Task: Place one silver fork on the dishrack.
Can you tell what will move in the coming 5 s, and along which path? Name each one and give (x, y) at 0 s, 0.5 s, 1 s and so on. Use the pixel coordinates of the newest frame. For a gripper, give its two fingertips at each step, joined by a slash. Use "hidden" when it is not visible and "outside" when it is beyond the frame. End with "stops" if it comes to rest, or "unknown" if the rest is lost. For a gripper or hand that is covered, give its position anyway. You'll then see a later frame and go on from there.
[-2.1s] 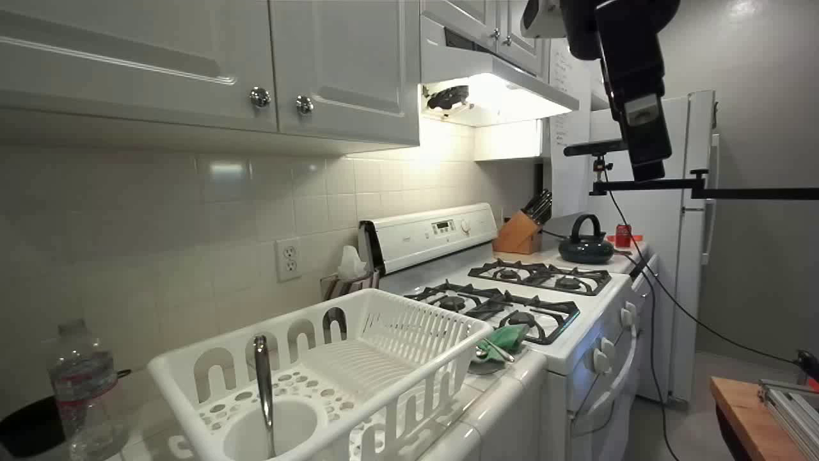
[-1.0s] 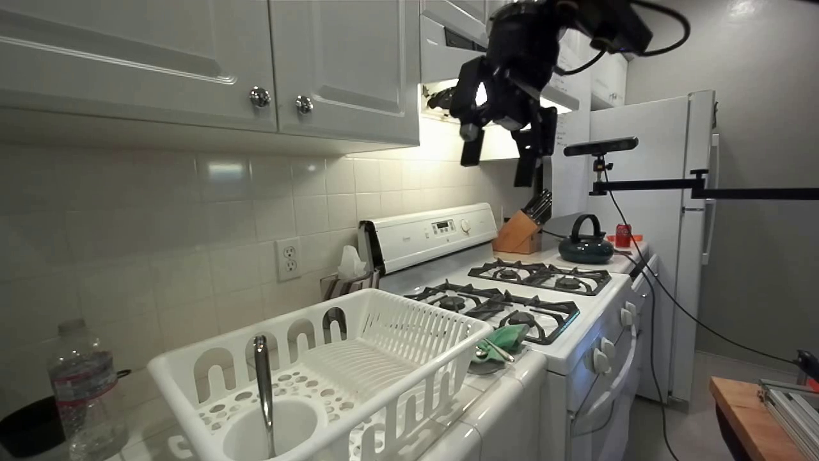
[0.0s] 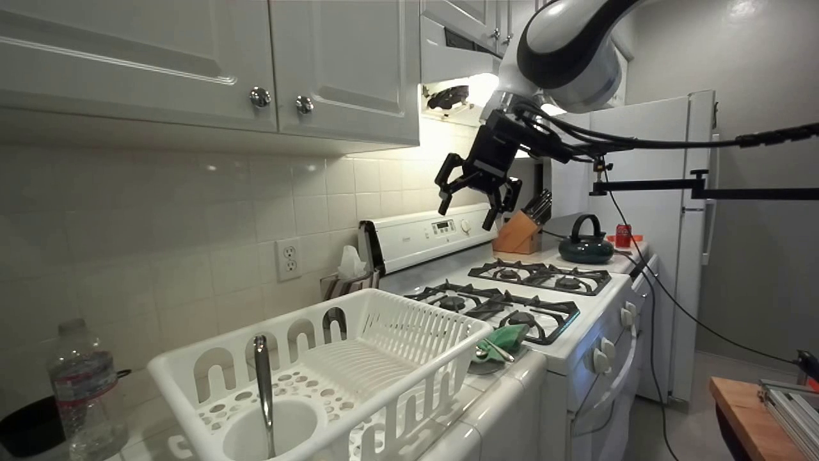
gripper: (485, 230)/(444, 216) (494, 243)/(458, 238) (493, 244)/(458, 239) (480, 247)/(449, 247) (470, 257)/(447, 263) (465, 268)/(446, 278) (455, 276)/(440, 287) (459, 279)/(449, 290) (459, 300)/(451, 312) (456, 310)/(449, 323) (451, 314)/(443, 327)

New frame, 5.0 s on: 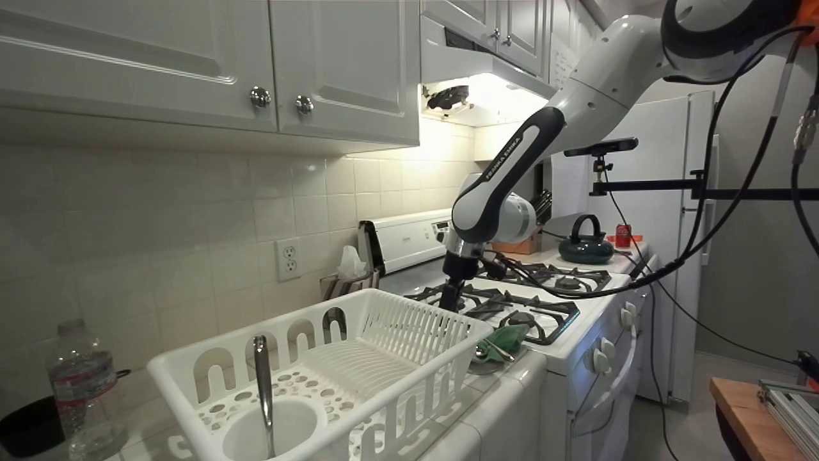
silver fork: (450, 337) (450, 337) (450, 337) (450, 337) (450, 337) (449, 337) (448, 332) (451, 310) (457, 292) (456, 302) (456, 312)
gripper: (451, 314)/(443, 327) (450, 315)/(442, 328) (447, 315)/(438, 329) (448, 320)/(440, 334) (447, 329)/(442, 337) (446, 333)/(443, 337) (446, 329)/(444, 333) (457, 296)/(456, 299) (466, 271)/(465, 274) (464, 279)/(464, 283) (465, 283)/(464, 291)

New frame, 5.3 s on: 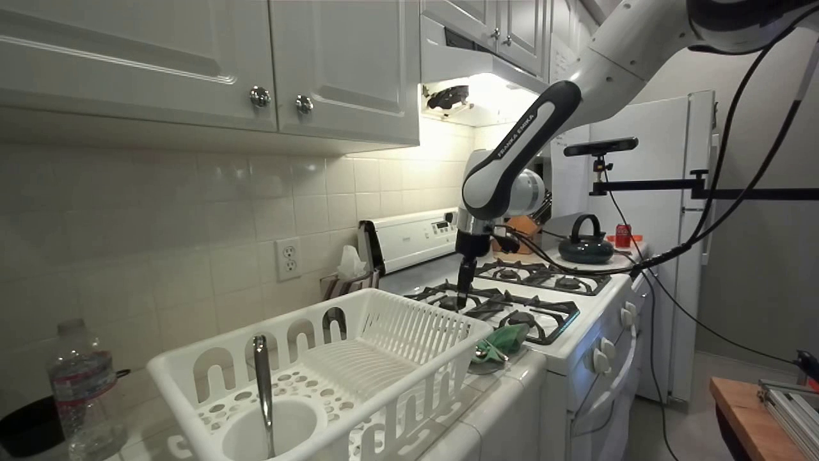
silver fork: (456, 318) (453, 328) (453, 335) (454, 336) (453, 328) (447, 303) (434, 265) (406, 241) (374, 245) stops
gripper: (466, 293)/(462, 306) (461, 311)/(450, 325) (457, 323)/(447, 335) (454, 330)/(449, 334) (448, 324)/(445, 327) (444, 304)/(441, 305) (433, 260)/(429, 261) (398, 237)/(394, 237) (365, 239)/(360, 239) stops

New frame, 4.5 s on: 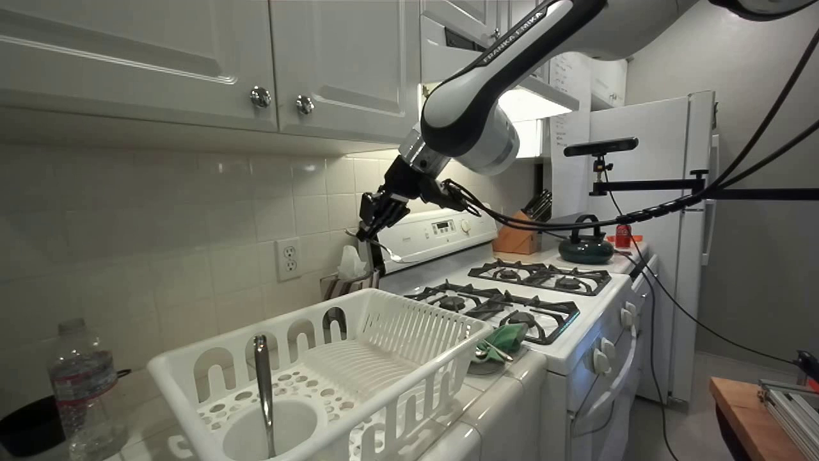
silver fork: (375, 245) (372, 241) (361, 243) (325, 255) (275, 272) (241, 295) (221, 321) (213, 348) (218, 366) (219, 386) (222, 393)
gripper: (365, 240)/(361, 240) (365, 238)/(360, 238) (351, 232)/(346, 232) (314, 244)/(307, 244) (260, 254)/(251, 255) (216, 269)/(206, 271) (200, 298)/(189, 301) (188, 328)/(176, 332) (194, 343)/(182, 349) (188, 367)/(177, 374) (193, 371)/(182, 378)

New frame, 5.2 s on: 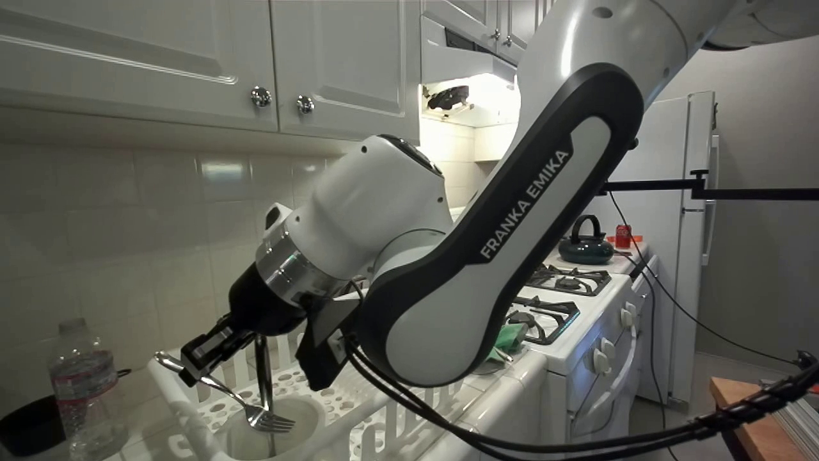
silver fork: (224, 393) (228, 407) (231, 421) (233, 426) (233, 426) (233, 426) (233, 426) (229, 428) (226, 429) (228, 423) (231, 416)
gripper: (196, 372)/(185, 379) (196, 380)/(186, 388) (202, 392)/(188, 405) (222, 384)/(178, 425) (220, 385)/(164, 441) (209, 362)/(154, 413) (211, 366)/(164, 420) (212, 383)/(177, 426) (193, 409)/(181, 423) (187, 400)/(186, 402) (192, 397)/(191, 398)

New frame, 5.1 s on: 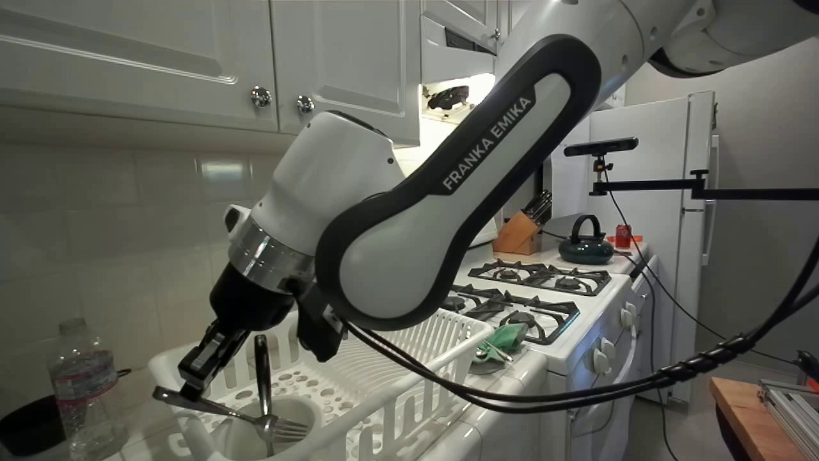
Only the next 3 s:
silver fork: (232, 414) (232, 425) (233, 433) stops
gripper: (190, 394)/(189, 396) (193, 395)/(192, 396) (216, 388)/(215, 389) (229, 334)/(214, 346) (296, 268)/(261, 288) (325, 251)/(280, 270) (343, 231)/(296, 238)

